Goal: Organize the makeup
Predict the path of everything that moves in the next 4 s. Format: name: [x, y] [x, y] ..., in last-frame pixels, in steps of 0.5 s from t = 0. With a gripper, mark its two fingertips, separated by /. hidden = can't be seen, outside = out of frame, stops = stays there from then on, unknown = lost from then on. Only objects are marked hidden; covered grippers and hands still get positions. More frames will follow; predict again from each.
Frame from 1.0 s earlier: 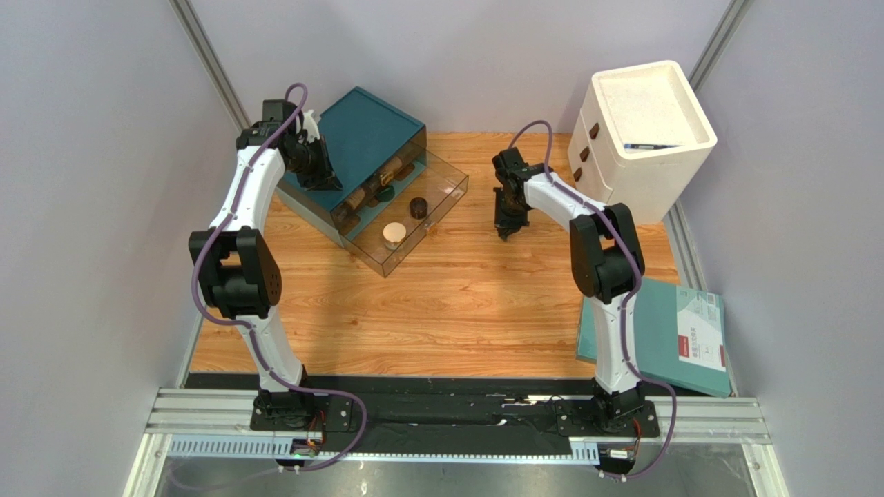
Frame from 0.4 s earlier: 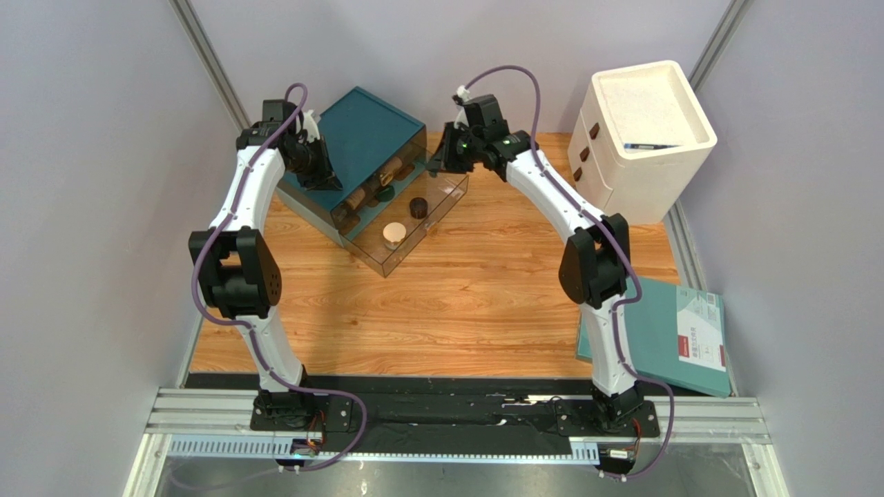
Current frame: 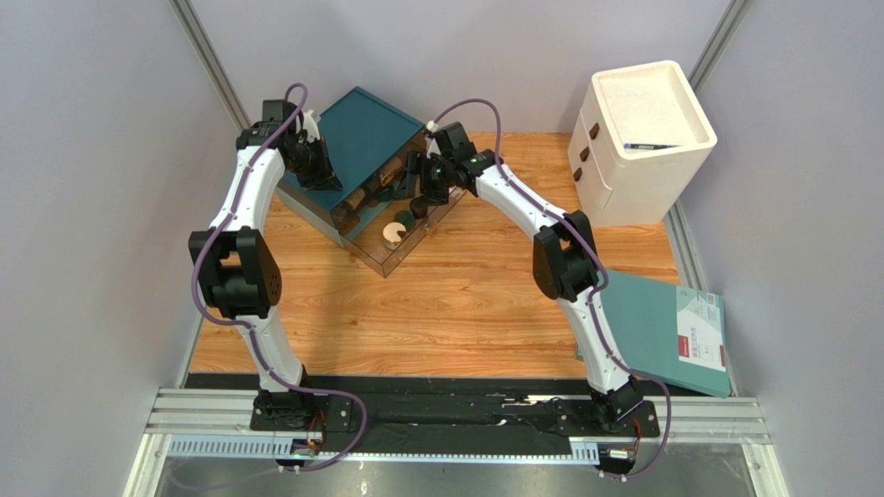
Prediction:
clear plastic drawer: [405, 211] [405, 211] [405, 211] [398, 206] [371, 186] [365, 181] stops
robot's left gripper: [341, 187]/[341, 187] [341, 187]/[341, 187] [341, 187]/[341, 187] [341, 187]/[341, 187] [340, 188]/[340, 188] [339, 189]/[339, 189] [339, 187]/[341, 186] [341, 167]/[369, 160] [358, 156]/[389, 152]
robot's right gripper: [397, 198]/[418, 203] [430, 186]/[430, 186] [452, 216]/[452, 216] [433, 215]/[433, 215] [399, 198]/[399, 198] [398, 197]/[398, 197] [451, 144]/[455, 147] [466, 161]/[493, 167] [490, 142]/[525, 150]

